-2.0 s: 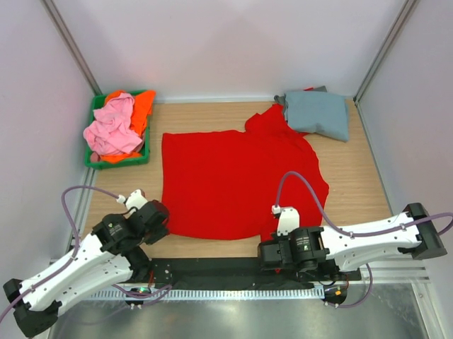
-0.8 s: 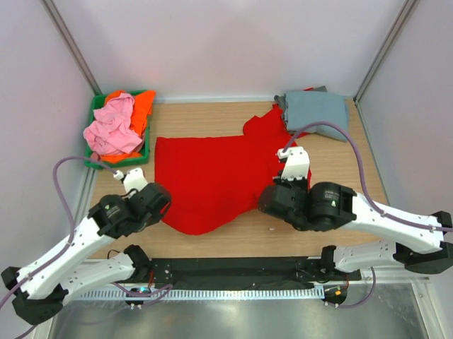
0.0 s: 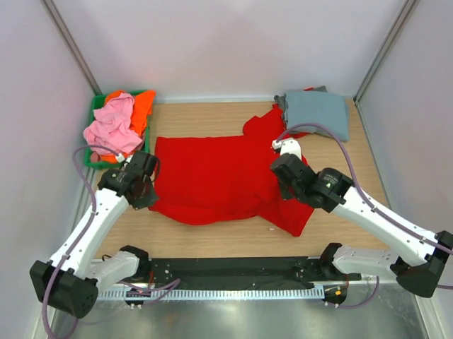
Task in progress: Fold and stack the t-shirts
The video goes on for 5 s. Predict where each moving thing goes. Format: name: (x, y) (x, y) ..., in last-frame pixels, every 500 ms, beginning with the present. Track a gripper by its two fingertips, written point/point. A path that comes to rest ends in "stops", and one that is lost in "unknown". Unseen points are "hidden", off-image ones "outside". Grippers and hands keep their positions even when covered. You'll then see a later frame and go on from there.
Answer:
red t-shirt: (239, 174) (239, 173) (239, 172) (239, 172) (239, 172) (239, 172) (239, 171) (239, 171) (236, 170) (228, 171) (228, 171)
robot's left gripper: (149, 204)/(149, 204) (152, 198)/(152, 198) (156, 190)/(156, 190) (149, 192)/(159, 189) (133, 183)/(155, 174) (148, 218)/(164, 204) (155, 215)/(157, 212) (154, 206)/(154, 206) (150, 205)/(150, 205) (136, 209)/(136, 209) (135, 210)/(135, 209)
robot's right gripper: (285, 186)/(285, 186) (283, 178)/(284, 177) (284, 164)/(284, 164) (281, 162)/(290, 160) (283, 149)/(305, 148) (288, 174)/(312, 181) (288, 184)/(310, 192) (287, 213)/(301, 219) (293, 219)/(293, 219) (298, 198)/(298, 198) (292, 195)/(313, 201)

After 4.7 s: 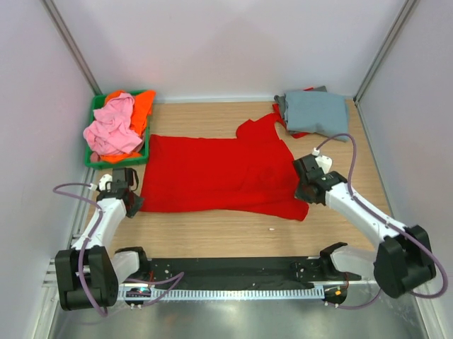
red t-shirt: (227, 170) (228, 171) (229, 172) (229, 170) (229, 169) (230, 173) (231, 177) (231, 177) (231, 177) (234, 182) (235, 184)
robot's left gripper: (135, 209)/(135, 209) (135, 213)/(141, 205) (141, 216)/(154, 201) (155, 211)/(155, 211) (146, 203)/(146, 203) (143, 201)/(143, 201) (134, 212)/(146, 194) (162, 205)/(175, 194) (173, 207)/(185, 197) (165, 205)/(182, 194) (150, 196)/(173, 191)
robot's right gripper: (302, 197)/(303, 197) (296, 189)/(319, 198) (292, 207)/(310, 221) (290, 208)/(305, 220) (301, 212)/(301, 212) (316, 187)/(316, 187) (315, 196)/(332, 216) (282, 187)/(300, 198) (274, 203)/(291, 213) (277, 194)/(300, 204) (261, 178)/(277, 178)

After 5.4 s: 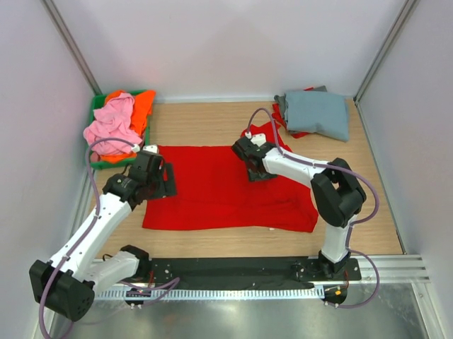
red t-shirt: (235, 184) (235, 184) (235, 184) (235, 184) (235, 184) (235, 184) (235, 184) (233, 183) (213, 181) (209, 186) (209, 188)
robot's left gripper: (150, 194)/(173, 190) (150, 193)/(172, 190) (149, 193)/(172, 190) (149, 194)/(172, 190) (149, 194)/(172, 190) (150, 194)/(172, 191) (155, 197)/(177, 193) (168, 216)/(187, 211) (194, 239)/(214, 236) (254, 246)/(280, 249) (184, 214)/(209, 210)
robot's right gripper: (259, 179)/(272, 177) (263, 183)/(273, 181) (266, 184)/(273, 183) (272, 182)/(272, 182) (283, 163)/(283, 163) (291, 174)/(313, 173) (273, 192)/(295, 198) (275, 209)/(298, 217) (251, 164)/(273, 166) (251, 146)/(272, 142) (259, 155)/(281, 157)

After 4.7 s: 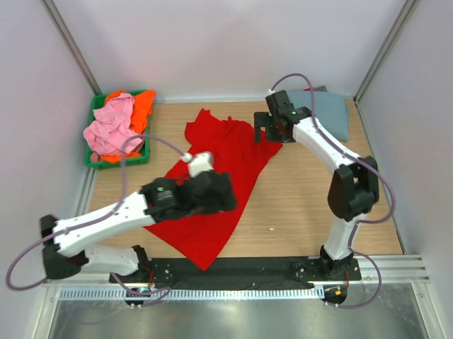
red t-shirt: (209, 188) (209, 188) (210, 189) (221, 193) (235, 183) (236, 184) (236, 184) (238, 188) (240, 193) stops
robot's left gripper: (211, 207)/(236, 203) (186, 227)/(209, 223) (187, 227)/(209, 222) (172, 211)/(194, 206) (182, 179)/(202, 176) (163, 186)/(184, 183) (167, 207)/(186, 202) (160, 224)/(180, 215) (159, 214)/(176, 207) (158, 216)/(173, 211) (167, 211)/(167, 211)
robot's right gripper: (257, 142)/(281, 142) (250, 150)/(272, 152) (250, 150)/(270, 154) (271, 194)/(288, 206) (288, 207)/(306, 223) (281, 185)/(305, 194) (274, 187)/(297, 193) (282, 197)/(304, 205) (291, 179)/(315, 187) (288, 190)/(313, 198) (281, 199)/(306, 206)

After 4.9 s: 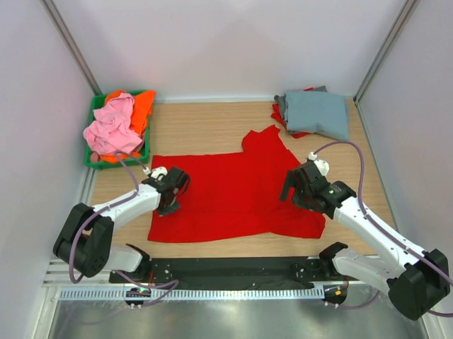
robot's left gripper: (167, 211)/(167, 211) (163, 210)/(164, 210) (156, 213)/(169, 208) (165, 209)/(165, 209) (161, 205)/(161, 205) (161, 207)/(161, 207) (156, 203)/(156, 203) (153, 198)/(153, 198) (138, 193)/(159, 183) (155, 223)/(174, 213) (161, 223)/(180, 216)
robot's right gripper: (282, 197)/(307, 205) (283, 200)/(307, 208) (282, 202)/(306, 210) (284, 201)/(309, 209) (286, 202)/(307, 209) (295, 205)/(295, 205) (299, 186)/(299, 186) (294, 191)/(297, 191) (289, 179)/(314, 185) (277, 207)/(298, 216) (270, 222)/(290, 232)

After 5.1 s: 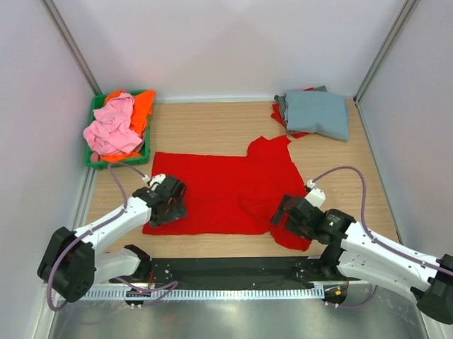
red t-shirt: (236, 193) (236, 193) (236, 193) (236, 193) (236, 195) (240, 194) (240, 194) (240, 194) (239, 190) (237, 182) (236, 185)
robot's left gripper: (161, 222)/(181, 215) (152, 180)/(178, 177) (145, 191)/(171, 189) (144, 184)/(169, 180) (164, 154)/(181, 149) (175, 142)/(191, 137) (187, 138)/(201, 133) (194, 137)/(194, 137) (179, 140)/(179, 140) (157, 143)/(157, 143) (157, 154)/(157, 154)
robot's right gripper: (273, 218)/(295, 229) (284, 142)/(305, 152) (273, 137)/(289, 142) (278, 141)/(278, 141) (310, 144)/(310, 144) (316, 151)/(316, 151) (314, 152)/(314, 152) (312, 153)/(312, 153) (303, 138)/(303, 138) (295, 118)/(295, 118) (284, 142)/(284, 142)

